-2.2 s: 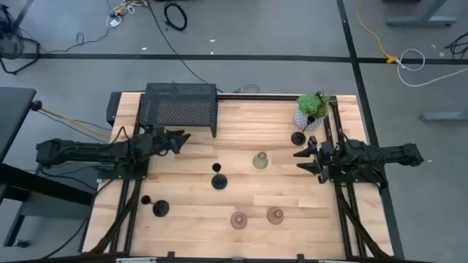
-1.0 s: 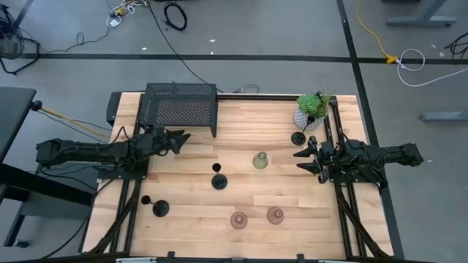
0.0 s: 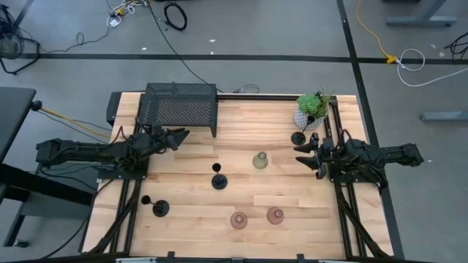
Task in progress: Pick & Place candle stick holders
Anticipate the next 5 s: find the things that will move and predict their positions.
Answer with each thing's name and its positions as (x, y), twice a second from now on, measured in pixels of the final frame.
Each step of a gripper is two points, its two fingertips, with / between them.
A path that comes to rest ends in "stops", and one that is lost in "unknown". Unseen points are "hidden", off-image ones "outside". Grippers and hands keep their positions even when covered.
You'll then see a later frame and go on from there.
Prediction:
robot's right gripper: (295, 157)/(294, 150) (297, 154)/(295, 148) (306, 137)/(303, 134) (314, 128)/(314, 125) (315, 127)/(319, 124) (314, 132)/(320, 127) (312, 132)/(320, 127) (310, 131)/(319, 126) (308, 127)/(317, 124) (308, 123)/(316, 121) (303, 122)/(312, 119)

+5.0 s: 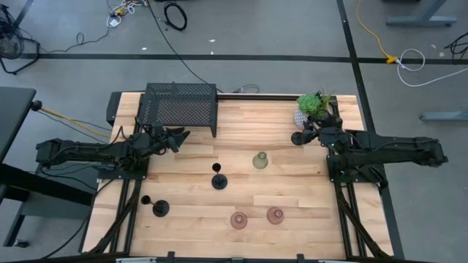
tall black candlestick holder: (303, 131) (303, 131) (303, 131) (303, 131) (302, 133) (301, 133) (298, 126) (296, 127) (280, 130) (271, 130) (264, 129)
robot's left gripper: (186, 128)/(190, 131) (186, 128)/(190, 131) (186, 128)/(190, 132) (186, 128)/(190, 132) (186, 128)/(190, 132) (186, 128)/(190, 132) (186, 128)/(190, 132) (186, 128)/(190, 132) (188, 129)/(191, 133) (189, 117)/(191, 125) (206, 113)/(208, 124)
robot's right gripper: (303, 122)/(312, 119) (302, 122)/(308, 120) (303, 121)/(306, 120) (303, 122)/(306, 121) (302, 122)/(302, 122) (302, 122)/(302, 122) (300, 115)/(300, 115) (296, 116)/(296, 116) (279, 118)/(279, 118) (269, 117)/(269, 117) (265, 114)/(265, 114)

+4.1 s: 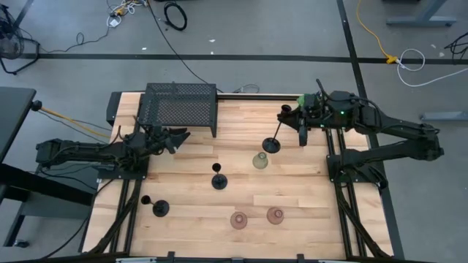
tall black candlestick holder: (277, 130) (270, 130) (262, 129) (255, 129) (249, 130) (243, 131) stops
robot's left gripper: (189, 129)/(191, 133) (190, 115)/(193, 124) (211, 114)/(214, 125) (232, 119)/(234, 131) (239, 117)/(241, 130) (240, 117)/(241, 129) (245, 120)/(246, 132) (245, 118)/(246, 127) (250, 123)/(251, 131) (250, 125)/(250, 126) (250, 125)/(250, 125)
robot's right gripper: (276, 118)/(276, 118) (267, 117)/(267, 116) (264, 115)/(264, 115) (253, 117)/(253, 117) (248, 120)/(248, 120) (243, 119)/(243, 119) stops

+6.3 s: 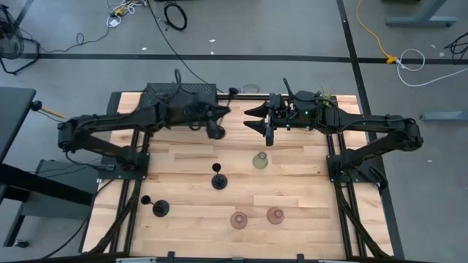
tall black candlestick holder: (224, 114) (185, 92) (164, 78) (156, 72) stops
robot's left gripper: (229, 108)/(229, 108) (189, 84)/(189, 85) (163, 69)/(163, 70) (159, 67)/(159, 67) (160, 68)/(160, 68) (160, 68)/(161, 69) (157, 65)/(158, 65) stops

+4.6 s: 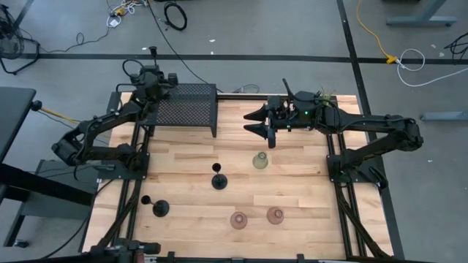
robot's left gripper: (157, 66)/(158, 66) (159, 65)/(160, 65) (160, 69)/(162, 69) (161, 72)/(163, 72) (159, 72)/(164, 72) (156, 69)/(166, 70) (158, 72)/(168, 74) (153, 72)/(163, 74) (155, 82)/(164, 86) (181, 116)/(184, 122) (190, 141)/(190, 148)

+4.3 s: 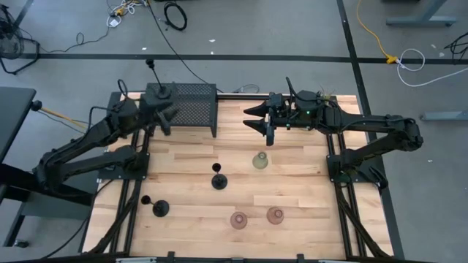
short black candlestick holder: (219, 177) (219, 177) (219, 177) (219, 177) (219, 177) (219, 177) (219, 177) (219, 177) (219, 176) (222, 174) (220, 164)
robot's left gripper: (175, 104)/(181, 110) (187, 134)/(188, 141) (195, 153)/(195, 162) (201, 170)/(201, 180) (210, 171)/(211, 181) (216, 169)/(218, 179) (218, 166)/(221, 174) (220, 172)/(220, 173) (220, 171)/(220, 171) (222, 169)/(222, 170) (223, 160)/(224, 160)

